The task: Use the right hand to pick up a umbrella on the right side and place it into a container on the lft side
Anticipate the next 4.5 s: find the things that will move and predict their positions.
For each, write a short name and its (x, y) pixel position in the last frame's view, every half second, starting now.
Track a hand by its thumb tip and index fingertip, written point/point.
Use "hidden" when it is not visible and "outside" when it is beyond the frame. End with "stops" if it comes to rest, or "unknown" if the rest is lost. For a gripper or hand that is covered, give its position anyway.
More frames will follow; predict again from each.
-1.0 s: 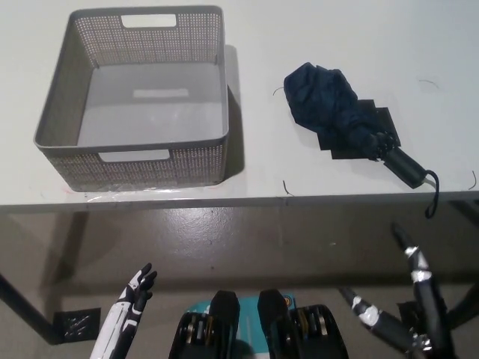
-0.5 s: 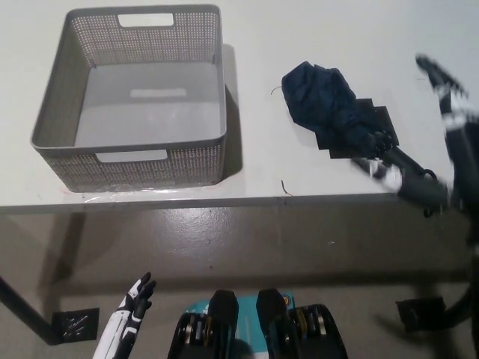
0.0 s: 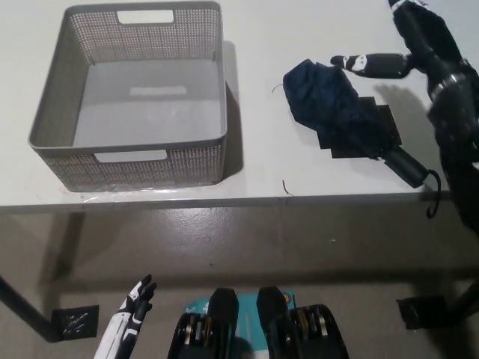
navy folding umbrella: (347, 120) (347, 120) (346, 120) (344, 117) (344, 99) hidden (109, 22) (141, 107) stops
left robot hand: (150, 305)/(150, 275) (154, 303)/(153, 274) (159, 305)/(159, 275) (159, 305)/(158, 275) (160, 306)/(160, 277) (164, 308)/(164, 279) (165, 313)/(165, 284) (171, 311)/(172, 283) stops
right robot hand: (332, 61)/(382, 0) (338, 96)/(364, 43) (329, 144)/(355, 109) (334, 139)/(354, 100) (315, 99)/(336, 63) (230, 17)/(253, 10) (96, 40)/(120, 0) (124, 87)/(142, 21) (125, 34)/(165, 0) (221, 118)/(264, 67)

